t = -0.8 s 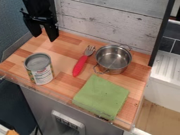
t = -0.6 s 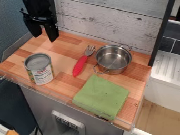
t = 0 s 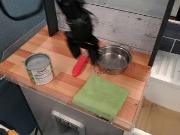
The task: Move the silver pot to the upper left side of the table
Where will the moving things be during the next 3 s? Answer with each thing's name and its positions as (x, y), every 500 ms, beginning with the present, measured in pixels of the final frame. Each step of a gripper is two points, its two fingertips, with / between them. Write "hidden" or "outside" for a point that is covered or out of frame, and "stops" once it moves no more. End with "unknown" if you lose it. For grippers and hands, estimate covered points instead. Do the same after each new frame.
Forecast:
silver pot: (113, 59) (113, 60) (114, 60) (114, 61) (111, 51) (78, 42) (60, 45)
black robot gripper: (77, 57)/(94, 64) (114, 62)/(131, 71) (119, 67)/(130, 72) (123, 71)/(128, 74) (123, 58)/(127, 59) (91, 47)/(94, 48) (72, 48)/(75, 50)

